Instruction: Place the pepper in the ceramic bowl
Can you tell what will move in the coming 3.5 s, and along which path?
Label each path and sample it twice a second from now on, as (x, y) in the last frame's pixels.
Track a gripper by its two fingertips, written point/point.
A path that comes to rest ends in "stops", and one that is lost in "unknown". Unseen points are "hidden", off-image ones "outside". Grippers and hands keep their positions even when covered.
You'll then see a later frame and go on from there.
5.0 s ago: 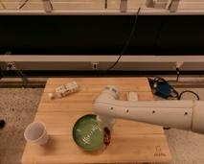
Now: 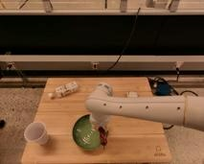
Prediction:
dark red pepper: (103, 136) (103, 136) (102, 136) (102, 136) (98, 135) (95, 134) (92, 133) (88, 134)
robot's right gripper: (101, 132)/(99, 132) (101, 132)/(98, 132) (101, 132)/(97, 132) (102, 132)/(95, 133) (96, 132)/(94, 132) (100, 131)/(84, 134) (101, 128)/(78, 132) (101, 128)/(78, 131)

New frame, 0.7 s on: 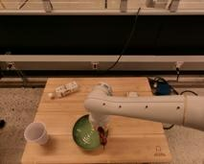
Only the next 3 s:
dark red pepper: (102, 136) (102, 136) (102, 135) (97, 135) (94, 134) (90, 133) (87, 134)
robot's right gripper: (101, 132)/(98, 132) (102, 132)/(96, 133) (101, 132)/(97, 132) (98, 132)/(90, 133) (101, 129)/(80, 133) (101, 128)/(79, 131) (101, 127)/(79, 130)

